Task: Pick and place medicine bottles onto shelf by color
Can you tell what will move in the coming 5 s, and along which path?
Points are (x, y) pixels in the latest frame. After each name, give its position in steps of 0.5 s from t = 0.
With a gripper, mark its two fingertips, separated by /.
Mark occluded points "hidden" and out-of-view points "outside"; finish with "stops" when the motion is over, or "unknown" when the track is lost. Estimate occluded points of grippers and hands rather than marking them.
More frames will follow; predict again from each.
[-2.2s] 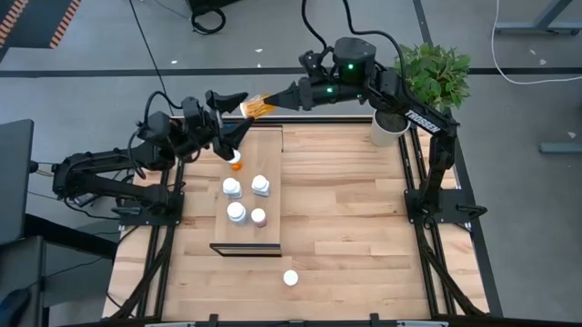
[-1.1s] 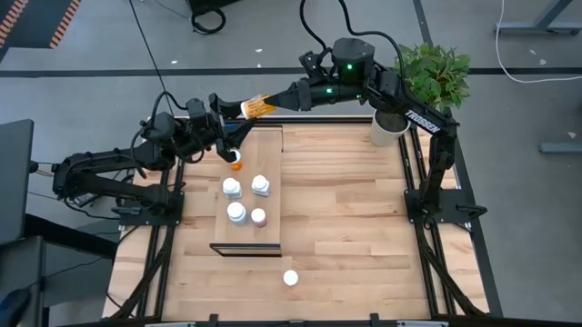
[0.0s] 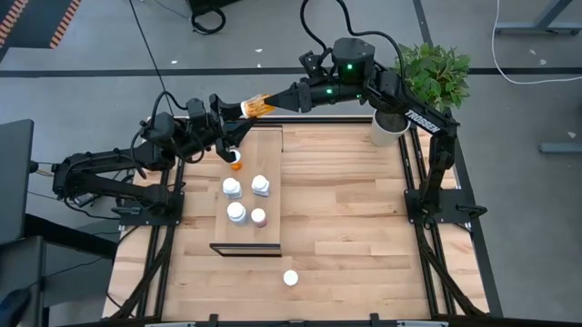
large orange pill bottle with white cap: (257, 106) (264, 121) (272, 140) (274, 152) (276, 156) stops
robot's left gripper: (252, 102)/(255, 116) (255, 107)/(259, 120) (265, 134)/(267, 147) (264, 146)/(265, 160) (267, 148)/(268, 163) (270, 147)/(271, 162) stops
robot's right gripper: (264, 101)/(267, 100) (272, 88)/(273, 87) (285, 122)/(282, 113) (286, 155)/(285, 142) (286, 147)/(286, 134) (286, 174)/(286, 160) (278, 162)/(278, 148) (277, 169)/(279, 148) (273, 171)/(274, 150) stops

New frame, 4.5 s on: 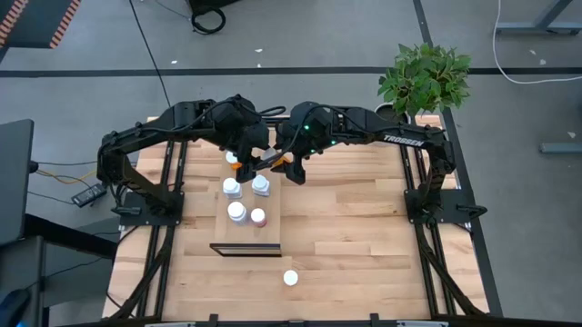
large orange pill bottle with white cap: (275, 160) (275, 160) (275, 160) (275, 160) (275, 156) (274, 140) (260, 136) (261, 142) (274, 144) (274, 151) (270, 153)
robot's left gripper: (271, 151)/(271, 166) (271, 151)/(271, 166) (271, 151)/(271, 166) (271, 151)/(271, 166) (267, 145)/(267, 168) (243, 117)/(249, 141) (222, 99)/(231, 119) stops
robot's right gripper: (271, 171)/(273, 150) (272, 168)/(273, 153) (271, 168)/(273, 155) (271, 168)/(273, 155) (272, 162)/(274, 148) (271, 148)/(273, 135) (253, 146)/(257, 134) (255, 144)/(260, 135) (275, 148)/(280, 140) (268, 153)/(274, 144) (265, 155)/(271, 145)

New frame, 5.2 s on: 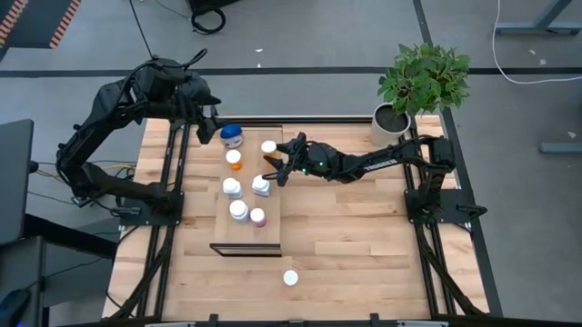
robot's left gripper: (221, 103)/(231, 121) (223, 100)/(233, 119) (223, 100)/(233, 118) (223, 100)/(233, 118) (223, 100)/(234, 118) (223, 100)/(234, 118) (223, 99)/(234, 117) (223, 99)/(234, 117) (223, 100)/(234, 117) (223, 114)/(231, 132) (220, 120)/(226, 140)
robot's right gripper: (265, 155)/(272, 145) (264, 156)/(270, 147) (261, 156)/(267, 147) (260, 161)/(266, 150) (260, 161)/(267, 149) (260, 159)/(267, 147) (270, 160)/(277, 147) (290, 198)/(294, 187) (309, 238)/(311, 224) (291, 256)/(298, 242) (294, 279)/(308, 269)

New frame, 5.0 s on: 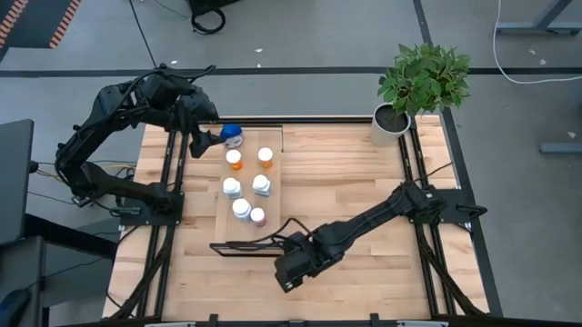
robot's right gripper: (294, 279)/(308, 269) (288, 279)/(304, 271) (285, 283)/(304, 275) (278, 276)/(297, 268) (283, 289)/(300, 275) (288, 298)/(292, 274) (286, 291)/(290, 268) (287, 289)/(291, 266) stops

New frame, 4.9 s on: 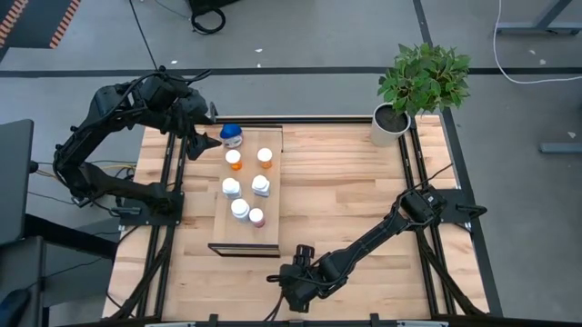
small orange pill bottle with white cap: hidden hidden hidden hidden hidden hidden (285, 123) (277, 129) (269, 136) stops
robot's left gripper: (214, 124)/(222, 143) (215, 124)/(222, 143) (215, 124)/(222, 143) (215, 124)/(222, 143) (215, 124)/(222, 143) (217, 121)/(225, 140) (221, 117)/(228, 136) stops
robot's right gripper: (288, 286)/(291, 268) (288, 285)/(290, 270) (288, 285)/(291, 270) (292, 276)/(298, 260) (278, 232)/(286, 219) (282, 175)/(292, 163) (282, 129)/(291, 119) (269, 131)/(277, 121) (264, 138)/(271, 128) stops

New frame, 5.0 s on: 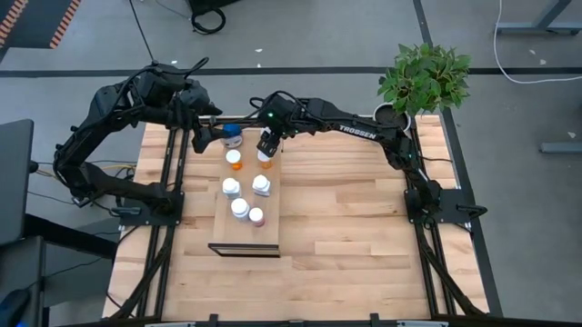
robot's left gripper: (223, 114)/(230, 133) (223, 114)/(230, 133) (223, 114)/(230, 133) (223, 114)/(230, 133) (223, 114)/(230, 133) (223, 114)/(230, 133) (228, 107)/(238, 120) (231, 99)/(241, 113) (216, 116)/(231, 123) (234, 142)/(238, 162) (244, 181)/(239, 206)
robot's right gripper: (263, 137)/(271, 126) (265, 139)/(272, 129) (261, 139)/(270, 128) (259, 139)/(267, 127) (260, 141)/(269, 128) (252, 156)/(259, 142) (258, 167)/(264, 152) (281, 115)/(293, 103) (292, 115)/(304, 103) (300, 123)/(312, 111) (297, 139)/(308, 126)

